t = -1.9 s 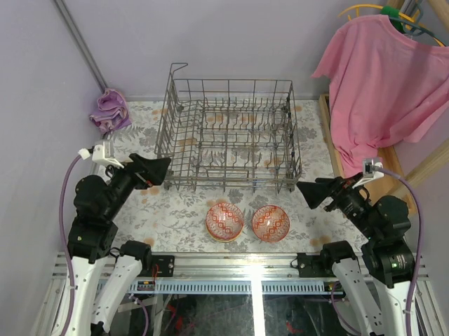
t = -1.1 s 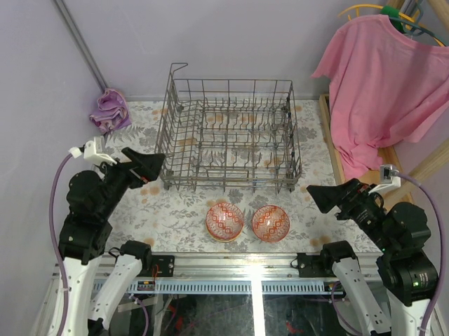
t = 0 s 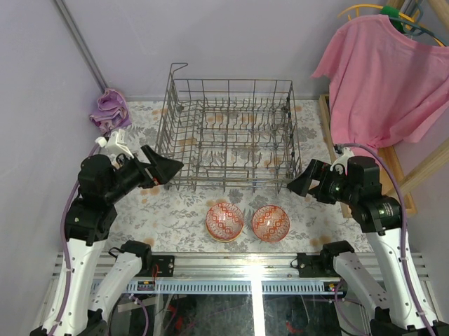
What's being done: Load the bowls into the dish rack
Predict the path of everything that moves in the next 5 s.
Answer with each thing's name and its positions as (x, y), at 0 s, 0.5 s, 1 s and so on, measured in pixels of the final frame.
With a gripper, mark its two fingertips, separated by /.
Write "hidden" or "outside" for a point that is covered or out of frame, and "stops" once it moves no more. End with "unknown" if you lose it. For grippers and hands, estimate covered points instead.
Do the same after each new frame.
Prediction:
left gripper: (184, 164)/(178, 170) (182, 167)/(177, 174) (176, 172)/(172, 179) (171, 177)/(167, 184) (168, 181)/(164, 188) (169, 183)/(165, 190) (170, 184)/(166, 191) (173, 188)/(168, 194) (179, 196)/(174, 201) (180, 202)/(175, 207) (181, 203)/(176, 207)
right gripper: (287, 186)/(292, 191) (281, 199)/(289, 202) (255, 215)/(261, 213) (229, 232)/(233, 224) (212, 241)/(214, 231) (210, 239)/(213, 232) (210, 237)/(213, 233) (212, 235)/(215, 231) (215, 235)/(217, 231) (222, 236)/(224, 232) (216, 234)/(218, 230)

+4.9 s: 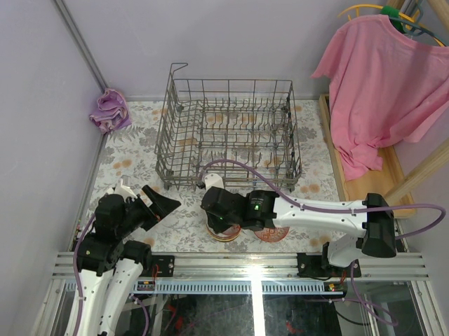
white bowl with red patterned interior: (226, 216) (225, 218) (225, 219) (224, 220) (224, 219) (224, 219) (221, 209) (215, 155) (207, 82) (203, 81) (183, 100)
left gripper: (181, 203)/(176, 207) (181, 203)/(176, 207) (181, 203)/(176, 207) (181, 203)/(176, 207) (181, 203)/(176, 207) (181, 203)/(176, 207) (180, 200)/(175, 205) (176, 195)/(172, 200) (174, 190)/(170, 196) stops
right gripper: (216, 234)/(218, 230) (211, 233)/(214, 229) (207, 236)/(211, 232) (207, 238)/(210, 234) (207, 237)/(210, 233) (207, 236)/(210, 232) (205, 223)/(208, 220) (205, 158)/(208, 157) (209, 75)/(211, 76) (206, 74)/(208, 75) (185, 93)/(187, 95)

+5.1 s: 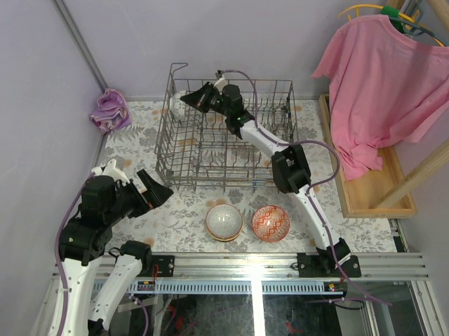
white bowl with red patterned interior: (178, 104) (180, 114) (186, 108) (187, 108) (187, 110) (187, 112) stops
right gripper: (180, 98)/(182, 99) (182, 108)/(184, 109) (188, 101)/(191, 103) (190, 103)/(192, 104) (192, 106)/(194, 107) (192, 107)/(196, 111) (193, 104)/(198, 109) (196, 92)/(202, 97) (205, 84)/(212, 88) (254, 121)/(265, 129) (259, 166)/(269, 170)

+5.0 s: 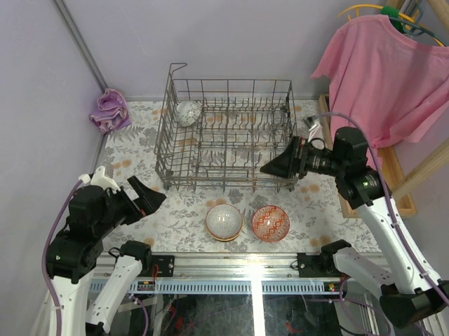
pale grey-blue bowl: (224, 222) (224, 222) (224, 222) (224, 222) (224, 221) (222, 218) (220, 214) (216, 212) (210, 209) (208, 145) (199, 112)
right gripper: (260, 169)/(269, 173) (234, 247)/(242, 237) (219, 244)/(222, 233) (212, 242)/(216, 232) (212, 239)/(215, 234) (213, 237)/(215, 233) (214, 235)/(216, 231) (208, 230)/(210, 227) (199, 224)/(203, 222) (198, 151)/(202, 151) (191, 108)/(194, 110)

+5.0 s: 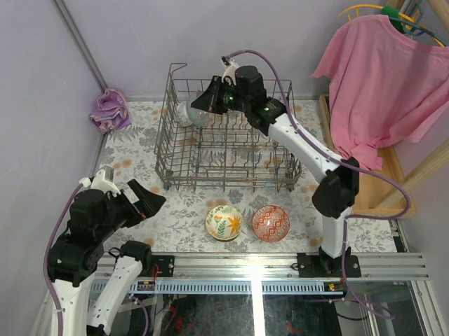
pale grey-blue bowl: (198, 110) (183, 117) (178, 120) (178, 125) (179, 131) (181, 134) (183, 135) stops
right gripper: (191, 105)/(194, 106) (179, 111)/(181, 112) (177, 113)/(179, 114) (178, 118)/(180, 119) (180, 123)/(183, 125) (184, 126)/(189, 129) (190, 127)/(196, 132) (191, 127)/(197, 132) (191, 125)/(197, 130) (192, 123)/(198, 128) (192, 112)/(199, 115)

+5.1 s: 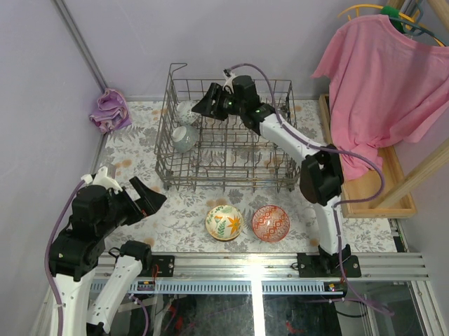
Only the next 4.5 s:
right gripper: (192, 110)/(199, 113) (215, 127)/(224, 130) (241, 171)/(250, 174) (242, 198)/(251, 198) (232, 218)/(240, 215) (222, 239)/(229, 231) (215, 248)/(222, 237) (211, 248)/(217, 236) (213, 243)/(216, 238) (213, 243)/(215, 239)

